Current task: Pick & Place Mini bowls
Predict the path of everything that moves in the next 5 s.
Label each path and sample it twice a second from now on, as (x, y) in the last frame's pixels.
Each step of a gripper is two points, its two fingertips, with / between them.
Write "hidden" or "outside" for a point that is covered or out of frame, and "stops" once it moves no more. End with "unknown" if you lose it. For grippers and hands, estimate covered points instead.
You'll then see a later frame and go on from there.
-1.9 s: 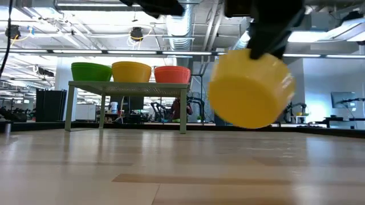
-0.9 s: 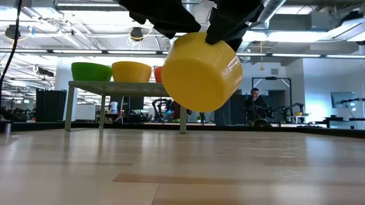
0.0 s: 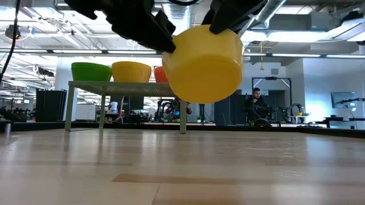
yellow mini bowl: (203, 63) (184, 67) (157, 13) (131, 50) (129, 65) (130, 68) (130, 70) stops
robot's left gripper: (178, 54)/(174, 52) (169, 50)/(168, 49) (153, 4)/(153, 4) (133, 43)/(133, 43) (131, 59)/(132, 59) (140, 49)/(141, 50) (148, 30)/(149, 30) (149, 26)/(149, 24) stops
robot's right gripper: (215, 32)/(215, 32) (227, 7)/(222, 14) (279, 27)/(272, 34) (280, 31)/(274, 39) (280, 32)/(274, 39) (268, 36)/(264, 44) (340, 25)/(336, 37) outside outside outside outside

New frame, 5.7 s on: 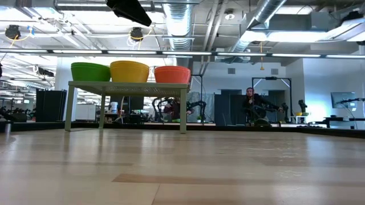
red mini bowl: hidden hidden (248, 71) (239, 69) (223, 67) (202, 76) (181, 42) (176, 47) (174, 64) (172, 74) (172, 74)
robot's left gripper: (150, 25)/(150, 23) (154, 10)/(152, 6) outside (218, 31)/(215, 27) (207, 40)/(203, 33) (194, 48)/(193, 48) (171, 30)/(171, 29) (170, 27)/(170, 27) (176, 56)/(176, 56) (176, 55)/(177, 55) outside
robot's right gripper: outside outside (285, 47)/(285, 47) (246, 38)/(246, 38) (235, 39)/(235, 39) (222, 31)/(220, 34) (275, 60)/(268, 64) (305, 74)/(294, 77) (279, 71)/(271, 74) (277, 67)/(270, 70) (253, 16)/(249, 23)

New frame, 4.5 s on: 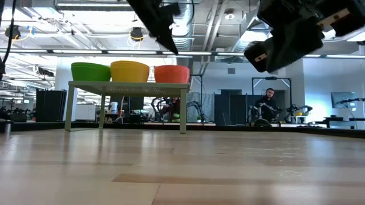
robot's left gripper: (176, 55)/(177, 55) outside (114, 6)/(113, 2) (99, 17)/(97, 12) (95, 20)/(91, 15) (96, 27)/(93, 21) (97, 29)/(94, 23) (98, 31)/(95, 26) stops
robot's right gripper: (277, 67)/(270, 70) (253, 16)/(249, 23) outside/(257, 4) (289, 22)/(286, 26) (301, 26)/(297, 30) (290, 35)/(287, 38) (283, 48)/(281, 51) (280, 58)/(278, 61) stops

